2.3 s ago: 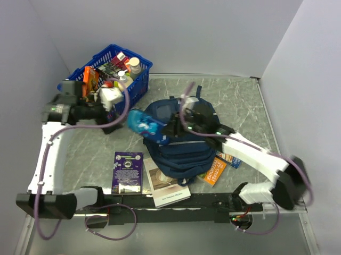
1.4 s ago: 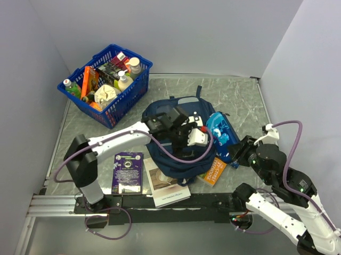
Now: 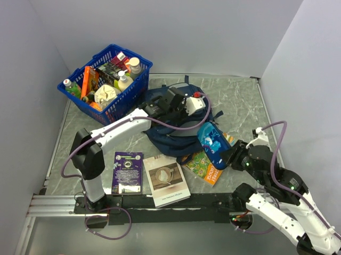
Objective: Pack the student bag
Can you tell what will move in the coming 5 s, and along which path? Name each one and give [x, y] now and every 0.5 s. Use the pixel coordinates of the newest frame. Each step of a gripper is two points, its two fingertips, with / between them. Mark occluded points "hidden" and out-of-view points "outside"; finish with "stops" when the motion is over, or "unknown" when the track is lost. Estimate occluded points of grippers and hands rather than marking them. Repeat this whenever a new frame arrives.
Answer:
blue patterned pencil case: [215, 146] [203, 140] [197, 131] hidden [178, 129] hidden hidden hidden hidden hidden hidden
navy backpack: [176, 122] [176, 125] [177, 127] [176, 128] [175, 131] stops
robot's left gripper: [182, 117]/[182, 117] [182, 116]/[182, 116] [185, 121]/[185, 121] [184, 118]/[184, 118] [183, 126]/[183, 126] [186, 128]/[186, 128] [187, 129]/[187, 129] [188, 130]/[188, 130] [172, 122]/[180, 135] [165, 144]/[167, 155] [170, 141]/[170, 157]
robot's right gripper: [220, 153]/[227, 155] [208, 145]/[214, 149] [197, 134]/[202, 138] [180, 124]/[192, 132] [183, 143]/[193, 141] [177, 156]/[186, 150] [176, 155]/[183, 150] [177, 155]/[177, 155] [182, 160]/[182, 160] [182, 157]/[182, 157] [179, 159]/[179, 159]

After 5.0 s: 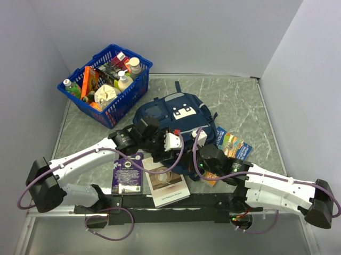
navy backpack: [176, 131] [176, 131] [175, 130] [174, 131] [170, 132] [167, 132] [166, 132] [166, 132] [166, 133] [167, 136] [166, 139]
robot's left gripper: [170, 142]/[170, 157] [172, 149]/[172, 150] [172, 149]/[172, 149] [167, 149]/[167, 149] [157, 149]/[157, 149] [161, 140]/[160, 156] [188, 150]/[188, 154] [187, 143]/[189, 152] [185, 149]/[185, 149] [180, 153]/[180, 153] [169, 159]/[169, 159]
robot's right gripper: [179, 159]/[179, 159] [179, 159]/[179, 159] [184, 156]/[184, 156] [194, 155]/[194, 155] [204, 148]/[204, 148] [199, 145]/[199, 145] [197, 147]/[197, 147] [197, 148]/[197, 148] [198, 149]/[198, 149] [202, 141]/[202, 141] [199, 136]/[199, 136]

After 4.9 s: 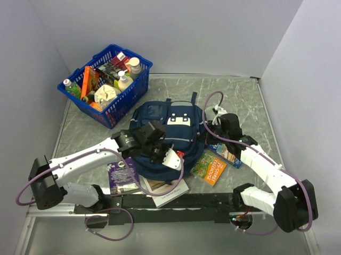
navy backpack: [167, 139] [165, 139] [162, 136] [160, 136] [156, 137] [156, 132] [156, 130] [156, 130] [157, 130] [157, 130] [161, 131]
robot's left gripper: [171, 158]/[171, 158] [164, 159]/[164, 159] [159, 150]/[159, 150] [150, 150]/[150, 150] [150, 141]/[150, 141] [153, 131]/[153, 131] [155, 126]/[155, 126] [155, 126]/[155, 126] [155, 125]/[155, 125] [156, 125]/[156, 125] [158, 133]/[158, 133]
robot's right gripper: [199, 137]/[199, 137] [197, 135]/[197, 135] [195, 128]/[195, 128] [196, 122]/[202, 123] [207, 127]/[218, 128] [198, 135]/[204, 133] [192, 144]/[200, 141] [188, 146]/[194, 144] [185, 141]/[191, 139] [190, 140]/[191, 140] [191, 151]/[192, 150]

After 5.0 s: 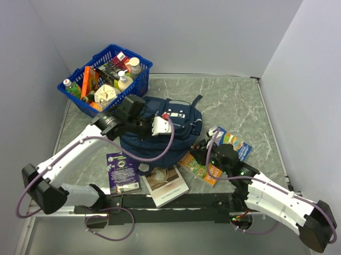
navy backpack: [161, 131] [171, 126] [178, 122] [182, 121] [186, 120] [185, 118] [183, 116] [182, 116] [178, 117] stops
robot's left gripper: [159, 133]/[159, 133] [182, 126]/[182, 126] [193, 119]/[193, 119] [198, 105]/[198, 105] [202, 109]/[202, 109] [202, 106]/[202, 106] [195, 101]/[195, 101] [194, 93]/[194, 93] [187, 101]/[187, 101] [184, 106]/[184, 106] [184, 105]/[184, 105]
robot's right gripper: [191, 151]/[192, 151] [188, 149]/[190, 148] [184, 147]/[184, 147] [173, 139]/[173, 139] [170, 139]/[171, 139] [161, 140]/[162, 140] [150, 139]/[153, 137] [161, 156]/[171, 145] [182, 185]/[190, 181] [182, 187]/[188, 186] [182, 187]/[184, 187]

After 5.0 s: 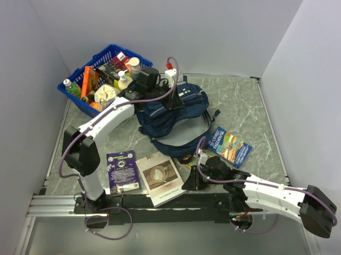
navy backpack: [176, 118] [175, 117] [175, 116] [177, 115] [175, 115] [175, 117] [173, 121] [172, 122] [173, 122] [173, 123] [172, 125]
white book with coffee cup cover: [161, 178] [162, 172] [168, 174] [167, 165] [186, 148] [195, 148] [197, 142] [187, 135] [180, 130] [180, 134] [179, 134]
robot's left gripper: [184, 105]/[184, 105] [183, 102]/[183, 102] [182, 95]/[182, 95] [183, 94]/[183, 94] [179, 98]/[179, 98] [177, 100]/[177, 100] [176, 106]/[176, 106] [181, 112]/[181, 112] [184, 110]/[184, 110] [184, 110]/[184, 110] [184, 106]/[184, 106]
robot's right gripper: [182, 187]/[184, 187] [182, 173]/[182, 173] [183, 172]/[183, 172] [187, 165]/[187, 165] [206, 150]/[206, 150] [219, 148]/[219, 148] [217, 144]/[217, 144] [208, 137]/[208, 137] [199, 116]/[199, 116] [191, 113]/[204, 117] [190, 138]/[190, 138]

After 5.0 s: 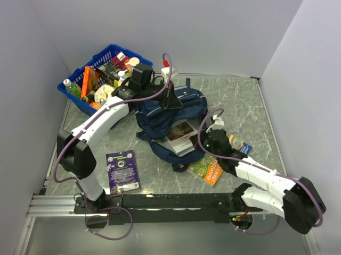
white book with coffee cup cover: [179, 134] [179, 135] [179, 134] [174, 132] [176, 134] [177, 133] [173, 135] stops
purple book: [123, 172] [123, 172] [123, 172] [123, 172] [123, 172] [123, 172] [123, 172] [123, 172] [123, 172] [124, 170] [127, 164]
robot's left gripper: [184, 106]/[184, 106] [183, 107]/[183, 107] [183, 108]/[183, 108] [184, 108]/[184, 108] [181, 110]/[181, 110] [176, 106]/[176, 106] [170, 109]/[170, 109] [167, 111]/[167, 111] stops
robot's right gripper: [191, 137]/[191, 137] [186, 136]/[186, 136] [192, 154]/[192, 154] [176, 142]/[176, 142] [175, 140]/[182, 138] [156, 180]/[165, 168] [138, 188]/[145, 170] [134, 191]/[135, 171] [125, 196]/[123, 177] [124, 187]/[123, 175] [126, 179]/[126, 179]

